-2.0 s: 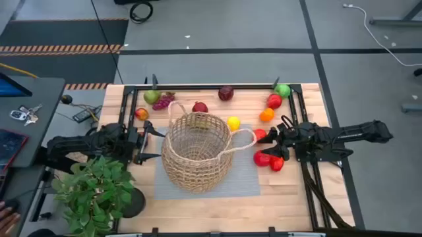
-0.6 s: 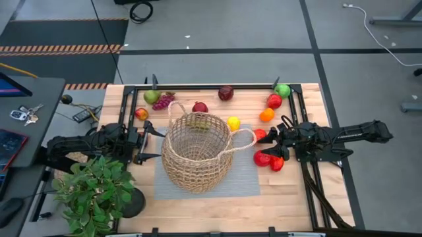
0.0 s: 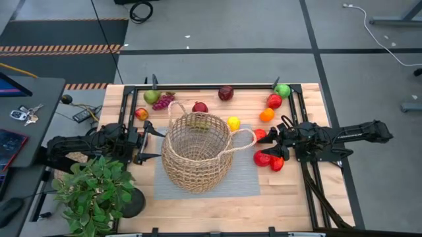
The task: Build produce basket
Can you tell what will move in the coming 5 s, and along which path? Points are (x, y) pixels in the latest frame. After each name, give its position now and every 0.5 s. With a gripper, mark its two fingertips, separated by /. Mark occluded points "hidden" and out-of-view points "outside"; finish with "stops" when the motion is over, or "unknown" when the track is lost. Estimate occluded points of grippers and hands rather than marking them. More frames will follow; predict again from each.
robot's right gripper: (261, 151)/(257, 142) (261, 151)/(257, 142) (259, 143)/(257, 132) (261, 137)/(259, 125) (256, 133)/(259, 123) (257, 133)/(263, 126) (263, 140)/(270, 131) (267, 158)/(273, 148) (265, 164)/(271, 151) (265, 163)/(270, 148) (260, 160)/(267, 145)

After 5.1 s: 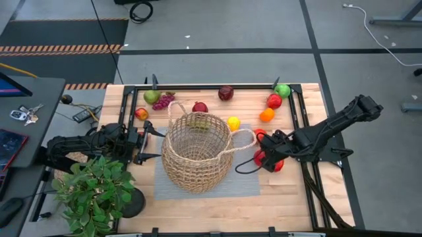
red apple: (262, 158) (262, 158) (261, 159) (260, 160) (262, 160) (263, 145) (261, 121) (256, 113) (258, 112) (262, 113) (257, 125)
robot's right gripper: (259, 160)/(266, 146) (255, 162)/(261, 148) (257, 165)/(262, 152) (253, 165)/(257, 153) (260, 164)/(257, 156) (264, 151)/(255, 140) (260, 126)/(255, 113) (253, 115)/(253, 104) (253, 116)/(254, 100) (259, 121)/(258, 102) (254, 131)/(251, 113)

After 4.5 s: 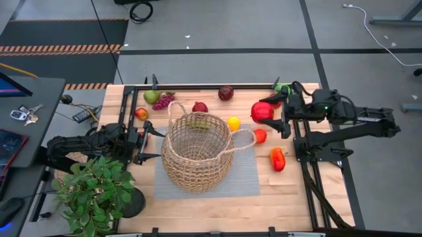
red apple: (262, 113) (257, 125) (258, 126) (266, 107) (253, 115) (241, 115) (231, 117) (234, 118) (235, 118) (236, 120) (236, 122)
robot's left gripper: (166, 137)/(161, 155) (165, 136)/(159, 153) (134, 128)/(123, 149) (140, 109)/(144, 129) (158, 114)/(160, 126) (160, 119)/(161, 133) stops
robot's right gripper: (259, 121)/(258, 102) (254, 131)/(251, 113) (252, 135)/(249, 118) (265, 114)/(263, 95) (248, 121)/(249, 105) (233, 122)/(234, 105) (226, 129)/(225, 109) (230, 130)/(228, 113) (231, 129)/(230, 115) (231, 128)/(232, 112) (230, 136)/(231, 116)

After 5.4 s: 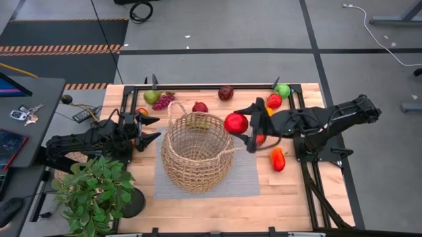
red apple: (236, 124) (233, 132) (231, 136) (214, 137) (206, 130) (195, 139) (195, 147) (195, 153) (200, 155) (216, 156) (211, 159)
robot's right gripper: (229, 131)/(234, 112) (226, 132)/(231, 126) (225, 134)/(229, 130) (206, 136)/(213, 130) (197, 132)/(205, 125) (186, 143)/(196, 132) (185, 152)/(194, 140) (187, 159)/(196, 148) (192, 162)/(200, 150) (191, 155)/(199, 141) (210, 125)/(221, 108)

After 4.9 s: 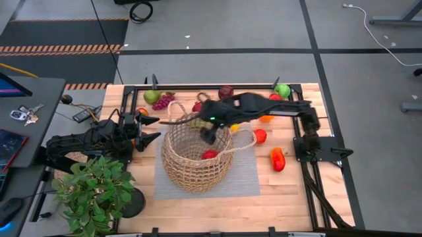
red apple: (210, 157) (212, 165) stops
orange: (266, 115) (266, 115) (266, 115) (266, 115) (266, 115) (266, 115) (266, 116) (265, 116) (264, 116) (263, 115) (257, 109)
robot's right gripper: (202, 131)/(211, 115) (230, 112)/(243, 96) (246, 113)/(260, 99) (256, 107)/(270, 98) (259, 106)/(272, 98) (256, 112)/(268, 104) (258, 113)/(271, 106) (258, 116)/(271, 109) (257, 118)/(270, 112) (256, 117)/(267, 111) (249, 112)/(257, 105)

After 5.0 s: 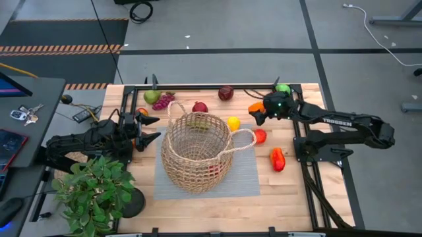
orange: (257, 109) (252, 106) (252, 103) (256, 99) (251, 105) (239, 117) (241, 109) (242, 110) (241, 101) (247, 93) (240, 103)
robot's right gripper: (249, 112)/(257, 105) (245, 109)/(249, 101) (246, 107)/(250, 98) (250, 104)/(255, 95) (246, 113)/(249, 101) (234, 125)/(236, 109) (237, 117)/(238, 98) (238, 120)/(238, 101) (235, 107)/(239, 94) (241, 102)/(244, 87) (235, 114)/(238, 98)

